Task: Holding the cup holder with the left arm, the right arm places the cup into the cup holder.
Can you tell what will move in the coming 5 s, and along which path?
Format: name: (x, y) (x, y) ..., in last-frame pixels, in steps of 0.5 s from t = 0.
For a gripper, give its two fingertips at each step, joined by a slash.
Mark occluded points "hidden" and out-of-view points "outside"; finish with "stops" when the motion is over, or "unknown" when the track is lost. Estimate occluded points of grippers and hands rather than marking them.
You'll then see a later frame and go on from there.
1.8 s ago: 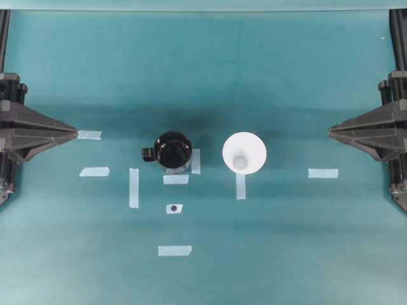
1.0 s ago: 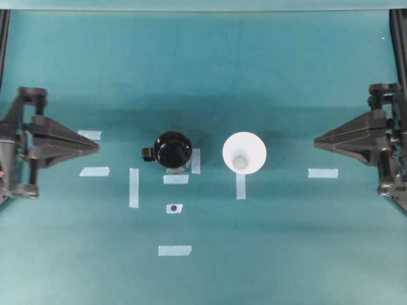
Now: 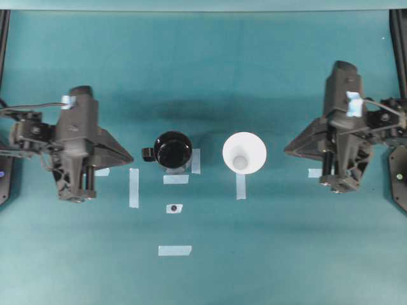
robot's left gripper: (132, 158)/(132, 159) (138, 161)/(138, 163) (142, 152)/(142, 153) (144, 155)/(144, 156) (147, 148)/(147, 150) (153, 133)/(151, 171) (154, 137)/(151, 176) (154, 138)/(152, 175) (156, 136)/(155, 172) stops
robot's right gripper: (288, 152)/(289, 151) (279, 147)/(279, 147) (262, 138)/(263, 137) (257, 137)/(257, 136) (255, 140)/(258, 131) (245, 148)/(257, 111) (246, 150)/(257, 114) stops

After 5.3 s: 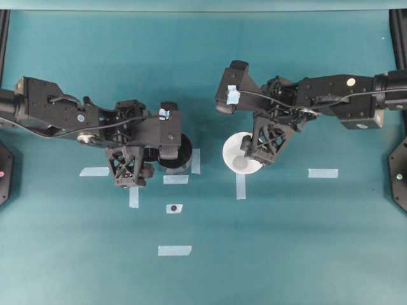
black cup holder with handle: (172, 152) (173, 152) (175, 153) (176, 155) (179, 154) (183, 152) (193, 153) (207, 156) (215, 156) (217, 158) (220, 159)
white paper cup: (244, 153) (254, 144) (252, 148) (250, 152) (248, 155) (250, 151) (249, 146) (245, 142) (237, 145) (233, 153) (231, 154)
robot's left gripper: (158, 136)/(158, 172) (159, 145)/(158, 164) (159, 154)/(159, 163) (162, 153)/(161, 163) (163, 153)/(163, 162) (166, 150)/(166, 160) (175, 154)/(175, 164) (191, 156)/(191, 166) (200, 155)/(200, 165) (201, 157)/(201, 167) (201, 158)/(201, 169)
robot's right gripper: (245, 149)/(257, 116) (249, 146)/(256, 127) (248, 143)/(252, 134) (250, 143)/(251, 142) (251, 145)/(251, 144) (249, 141)/(250, 139) (253, 133)/(254, 131) (244, 130)/(244, 128) (234, 132)/(235, 131) (230, 141)/(231, 140) (229, 143)/(229, 142)

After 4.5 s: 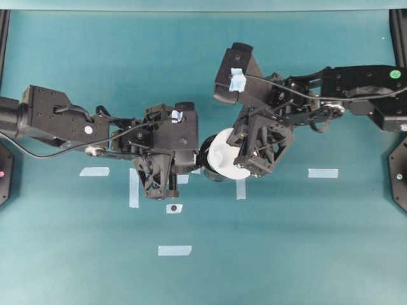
black cup holder with handle: (218, 158) (220, 159) (221, 160) (222, 161) (223, 158) (223, 159) (221, 167) (222, 166) (224, 165) (222, 164) (211, 164)
white paper cup: (233, 153) (231, 154) (229, 155) (229, 155) (231, 151) (233, 150) (232, 159) (232, 157) (233, 156) (231, 156) (211, 157)
robot's left gripper: (201, 157)/(201, 168) (201, 158)/(201, 169) (205, 158)/(205, 169) (205, 158)/(205, 169) (206, 157)/(206, 168) (206, 157)/(206, 168) (202, 162)/(201, 172) (203, 162)/(203, 173) (204, 163)/(203, 173) (203, 161)/(203, 171) (196, 164)/(196, 174)
robot's right gripper: (230, 141)/(231, 140) (229, 143)/(230, 142) (227, 142)/(227, 140) (228, 142)/(228, 140) (223, 158)/(233, 128) (219, 158)/(230, 124) (212, 151)/(224, 116) (215, 147)/(227, 110) (235, 148)/(247, 111) (250, 158)/(263, 123) (251, 162)/(265, 128)

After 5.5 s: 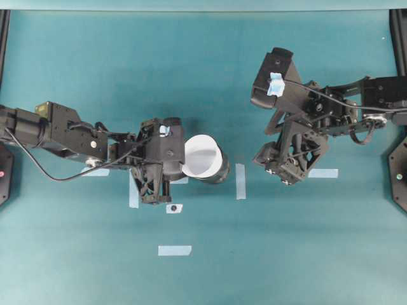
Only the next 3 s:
white paper cup: (202, 157) (206, 157) (208, 157) (211, 157) stops
robot's left gripper: (191, 165)/(191, 175) (195, 165)/(195, 174) (198, 163)/(198, 173) (195, 151)/(195, 187) (193, 152)/(193, 185) (189, 147)/(188, 181) (175, 143)/(174, 178)

